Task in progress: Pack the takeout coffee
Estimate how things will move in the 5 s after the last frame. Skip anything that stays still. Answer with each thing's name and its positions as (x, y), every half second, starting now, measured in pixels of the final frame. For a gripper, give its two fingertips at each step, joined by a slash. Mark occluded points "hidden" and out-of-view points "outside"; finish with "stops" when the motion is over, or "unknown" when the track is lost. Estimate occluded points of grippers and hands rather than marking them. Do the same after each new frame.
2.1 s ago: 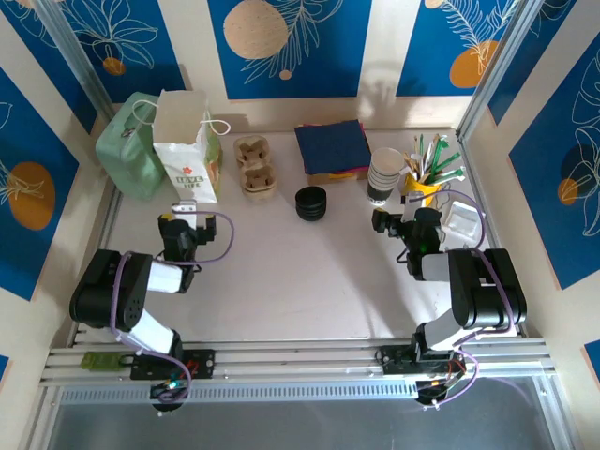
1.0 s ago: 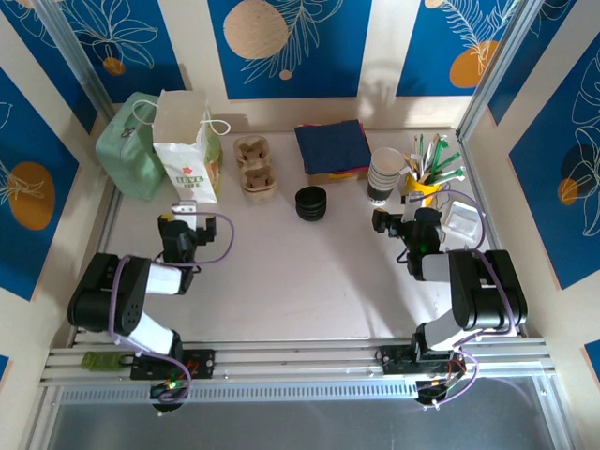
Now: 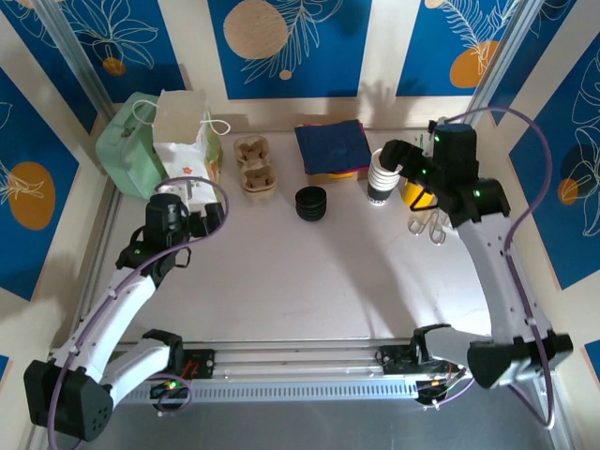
green paper cup: (384, 171) (384, 171) (384, 171) (384, 171) (384, 171) (384, 170) (381, 170) (377, 170) (371, 168) (369, 142) (338, 182)
stack of paper cups: (383, 179) (383, 179) (383, 179) (383, 179) (383, 179) (383, 179) (381, 179) (375, 180) (368, 182) stops
robot's left gripper: (179, 211)/(214, 206) (194, 216)/(226, 214) (197, 217)/(229, 215) (198, 217)/(230, 215) (199, 219)/(230, 218) (199, 219)/(230, 218) (199, 220)/(230, 219) (199, 220)/(230, 219) (198, 219)/(229, 218) (195, 221)/(227, 220) (190, 223)/(223, 222)
robot's right gripper: (403, 147)/(434, 163) (411, 144)/(434, 155) (407, 153)/(423, 159) (406, 158)/(418, 162) (409, 156)/(420, 159) (409, 159)/(417, 161) (408, 160)/(411, 161) (403, 162)/(403, 162) (400, 160)/(400, 160) (402, 134)/(402, 134) (372, 168)/(372, 168)

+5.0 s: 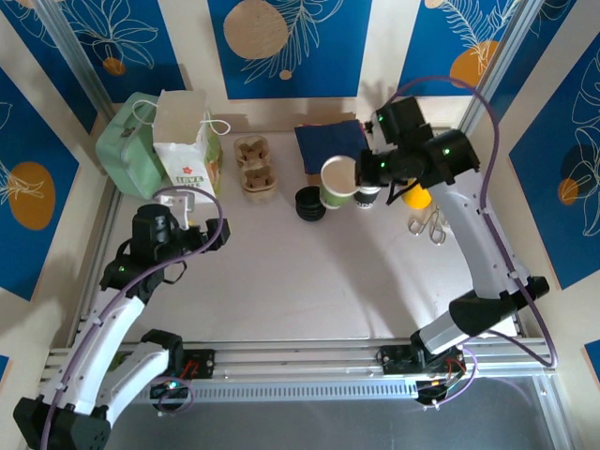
green paper cup: (338, 182) (327, 207) (315, 237) (302, 266) stops
robot's right gripper: (373, 167)/(373, 167) (342, 224)/(342, 224) (331, 243)/(331, 243) (325, 247)/(325, 247) (314, 240)/(327, 239) (316, 197)/(335, 198) (323, 187)/(341, 192) (323, 188)/(340, 193) (325, 191)/(338, 195) (324, 190)/(336, 194) (325, 191)/(333, 193)

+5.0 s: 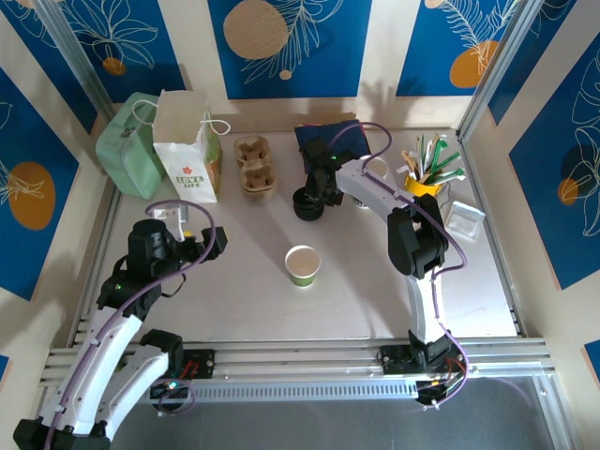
black cup lid: (308, 199) (306, 199) (304, 197) (297, 181) (285, 195) (272, 209) (264, 217) (265, 217) (265, 220) (263, 228) (262, 235)
robot's left gripper: (189, 234)/(220, 230) (189, 235)/(220, 230) (188, 237)/(219, 232) (203, 225)/(231, 221) (224, 218)/(242, 207) (243, 220)/(255, 209) (251, 215)/(255, 212) (252, 215)/(255, 213) (251, 220)/(253, 217) (248, 232)/(250, 228) (246, 234)/(248, 230)
robot's right gripper: (325, 191)/(333, 193) (327, 192)/(331, 193) (327, 191)/(329, 191) (320, 179)/(323, 180) (304, 194)/(307, 194) (289, 206)/(291, 206) (287, 205)/(290, 205) (286, 204)/(297, 203) (304, 204)/(322, 197) (294, 238)/(303, 222) (282, 240)/(287, 224)

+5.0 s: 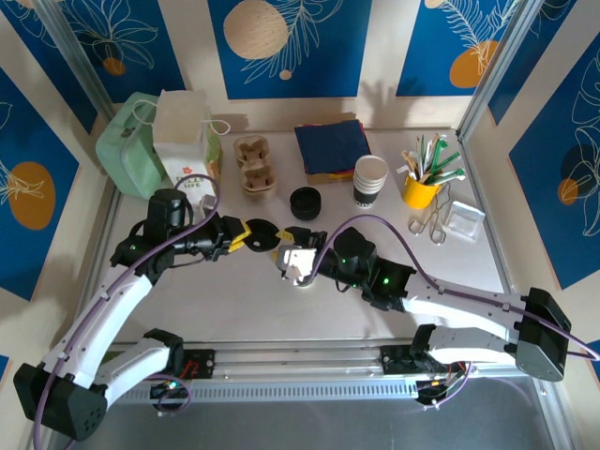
black cup lid: (262, 235) (262, 233) (262, 231) (262, 232) (265, 235) (270, 237) (286, 232) (296, 240) (305, 249) (313, 259) (311, 259)
robot's left gripper: (246, 234)/(248, 230) (246, 234)/(248, 231) (245, 233)/(247, 229) (244, 232)/(247, 227) (236, 228)/(243, 215) (203, 222)/(219, 211) (199, 225)/(217, 215) (204, 226)/(222, 216) stops
robot's right gripper: (282, 240)/(288, 224) (277, 242)/(282, 227) (275, 234)/(278, 223) (276, 232)/(277, 228) (280, 234)/(281, 233) (285, 231)/(286, 231) (300, 221)/(300, 221) (332, 222)/(332, 222) (330, 242)/(330, 242) stops

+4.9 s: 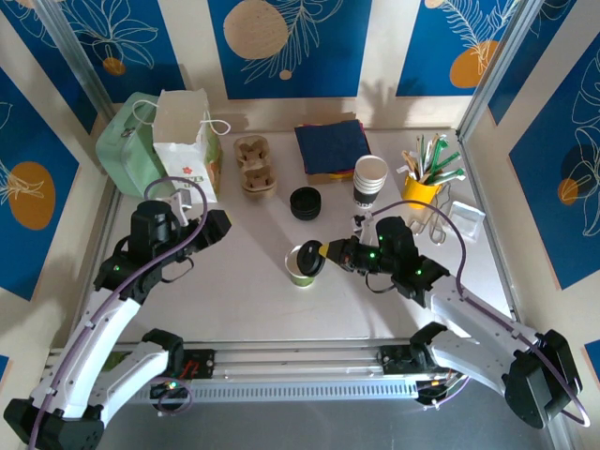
robot's left gripper: (207, 227)/(225, 217) (205, 228)/(223, 218) (205, 228)/(224, 218) (205, 230)/(224, 220) (205, 231)/(224, 220) (222, 236)/(243, 227) (252, 240)/(276, 235) (265, 246)/(288, 242) (270, 251)/(291, 248) (277, 257)/(295, 254) (277, 261)/(294, 258)
robot's right gripper: (329, 242)/(329, 242) (327, 242)/(329, 244) (326, 245)/(330, 248) (326, 249)/(330, 252) (323, 250)/(329, 254) (323, 241)/(340, 250) (324, 241)/(345, 250) (321, 243)/(341, 252) (317, 246)/(335, 254) stops

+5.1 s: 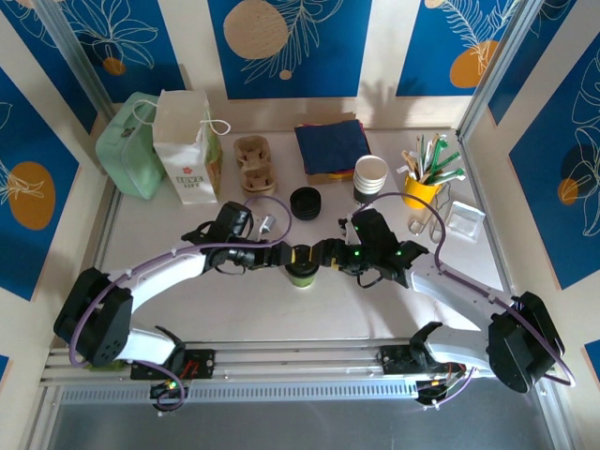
robot's left gripper: (277, 261)/(294, 258) (278, 261)/(294, 259) (280, 261)/(294, 259) (281, 260)/(294, 259) (280, 259)/(293, 257) (279, 253)/(293, 251) (269, 244)/(287, 242) (232, 229)/(255, 227) (212, 234)/(239, 230) stops
robot's right gripper: (318, 248)/(336, 255) (317, 250)/(335, 257) (317, 250)/(335, 257) (317, 248)/(335, 255) (317, 247)/(334, 254) (318, 248)/(338, 256) (316, 239)/(336, 246) (294, 237)/(322, 236) (288, 243)/(320, 235) (292, 246)/(322, 238) (294, 244)/(323, 237)

